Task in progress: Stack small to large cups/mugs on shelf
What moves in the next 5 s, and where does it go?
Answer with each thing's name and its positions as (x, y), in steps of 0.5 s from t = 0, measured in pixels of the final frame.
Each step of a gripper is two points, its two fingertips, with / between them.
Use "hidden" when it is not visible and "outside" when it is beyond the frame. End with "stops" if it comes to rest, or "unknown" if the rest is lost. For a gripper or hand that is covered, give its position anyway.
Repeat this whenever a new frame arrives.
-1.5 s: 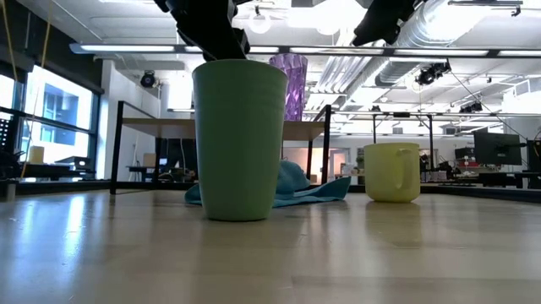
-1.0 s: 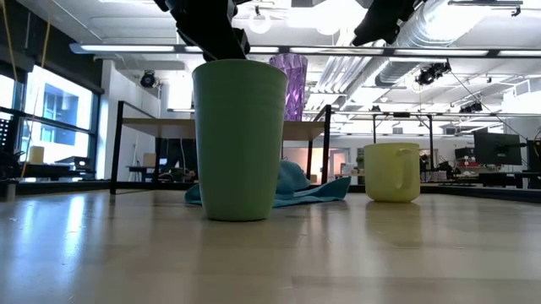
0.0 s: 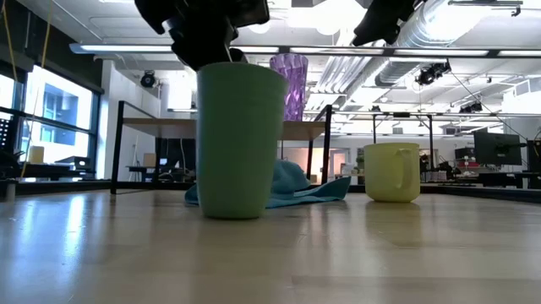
green plastic cup: (238, 140) (236, 140) (234, 141) (232, 141) (232, 141) (232, 141) (231, 141) (228, 142) (224, 142) (210, 125) (210, 83)
robot's left gripper: (249, 112)/(243, 105) (249, 114)/(242, 107) (247, 118)/(242, 112) (248, 118)/(243, 112) (248, 116)/(243, 110) (247, 108)/(242, 102) (244, 109)/(240, 104) (242, 106)/(242, 106) (239, 108)/(239, 108) (231, 84)/(231, 84) (225, 53)/(225, 53)

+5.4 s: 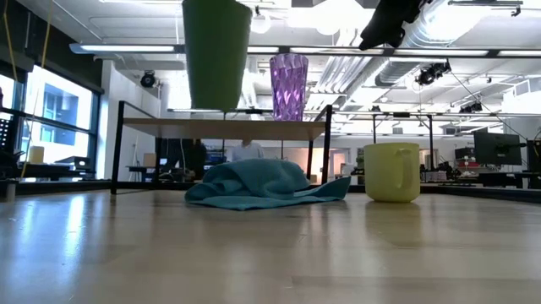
green plastic cup: (216, 51) (229, 51) (230, 65) (231, 79) (230, 92) (225, 95) (223, 95) (225, 95) (226, 95) (220, 95) (220, 95)
robot's left gripper: (229, 29)/(229, 29) (232, 31)/(232, 31) (231, 48)/(231, 48) (228, 58)/(228, 58) (227, 75)/(227, 75) (219, 79)/(219, 79) (220, 78)/(220, 78) (220, 83)/(220, 83) (220, 86)/(220, 86) (215, 84)/(215, 84) (215, 83)/(215, 83)
robot's right gripper: (361, 40)/(360, 50) (363, 41)/(361, 51) (363, 41)/(361, 51) (360, 39)/(358, 49) (354, 49)/(352, 58) (353, 53)/(351, 61) (353, 53)/(351, 62) (354, 54)/(352, 62) (358, 56)/(355, 64) stops

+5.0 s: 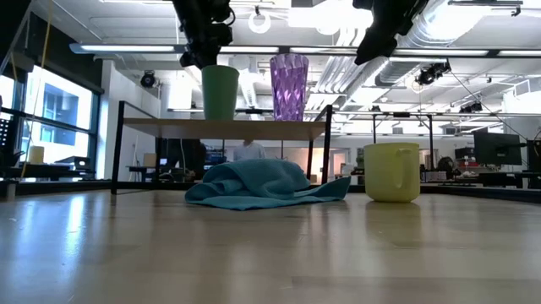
robot's left gripper: (215, 83)/(215, 83) (217, 83)/(217, 83) (218, 82)/(218, 82) (219, 82)/(219, 82) (220, 81)/(220, 81) (220, 81)/(220, 81) (220, 81)/(221, 81) (220, 81)/(222, 80) (223, 81)/(225, 79) (219, 78)/(221, 77) (196, 41)/(197, 40)

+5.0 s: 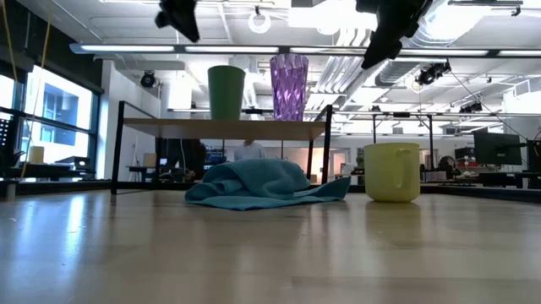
robot's left gripper: (196, 41)/(197, 40) outside outside outside outside outside outside (132, 1)/outside outside outside (136, 6)/(134, 0)
robot's right gripper: (365, 60)/(363, 69) (365, 60)/(363, 69) (349, 50)/(347, 58) (322, 22)/(321, 31) outside outside outside outside outside outside outside/(405, 2)

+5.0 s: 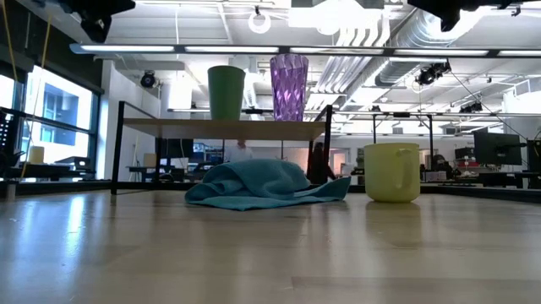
robot's left gripper: (136, 6)/(134, 0) (138, 10)/(134, 3) (148, 23)/(145, 17) (146, 11)/(142, 4) (146, 11)/(143, 5) (147, 12)/(143, 6) (146, 18)/(143, 12) (146, 18)/(143, 13) (146, 19)/(142, 14) (145, 24)/(142, 18) (145, 26)/(141, 21)
robot's right gripper: outside/(405, 2) (400, 8)/(395, 20) (402, 6)/(395, 19) (392, 23)/(385, 35) (397, 63)/(396, 74) (398, 85)/(403, 97) (402, 110)/(410, 124) (406, 128)/(414, 139) (408, 138)/(418, 148) (400, 152)/(411, 161) (398, 118)/(405, 130)

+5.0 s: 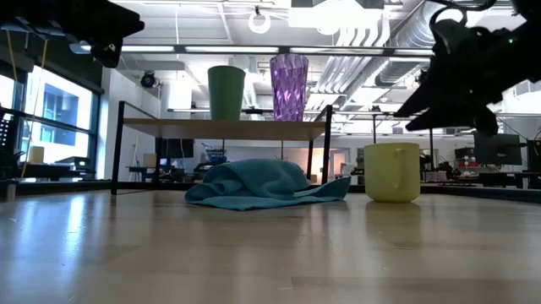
robot's right gripper: (398, 118)/(405, 130) (401, 79)/(404, 92) (408, 79)/(407, 87) (408, 88)/(407, 95) (402, 96)/(402, 102) (387, 97)/(386, 101) (384, 140)/(382, 141) (379, 142)/(377, 143) stops

